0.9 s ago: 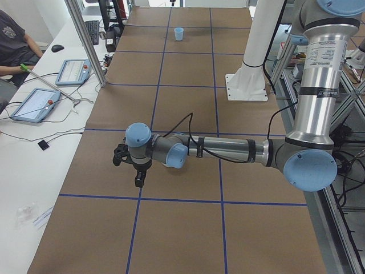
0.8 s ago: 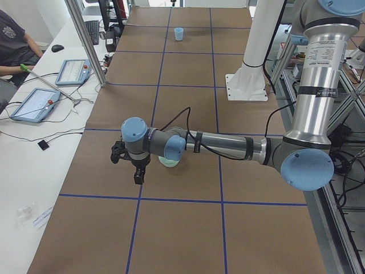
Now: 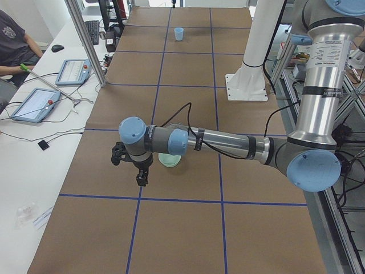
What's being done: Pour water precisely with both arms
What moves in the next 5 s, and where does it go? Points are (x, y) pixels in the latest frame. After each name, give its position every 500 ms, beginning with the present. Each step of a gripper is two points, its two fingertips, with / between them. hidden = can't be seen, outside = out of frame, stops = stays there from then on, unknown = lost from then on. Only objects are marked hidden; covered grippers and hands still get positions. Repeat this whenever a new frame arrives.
robot's left gripper: (146, 183)/(150, 163) (157, 194)/(160, 174) (157, 193)/(160, 173) (159, 195)/(161, 175) (159, 196)/(161, 175) (158, 195)/(161, 175) (156, 195)/(160, 175) (155, 199)/(159, 179) (155, 198)/(159, 178) (156, 192)/(159, 172) (158, 192)/(162, 172)

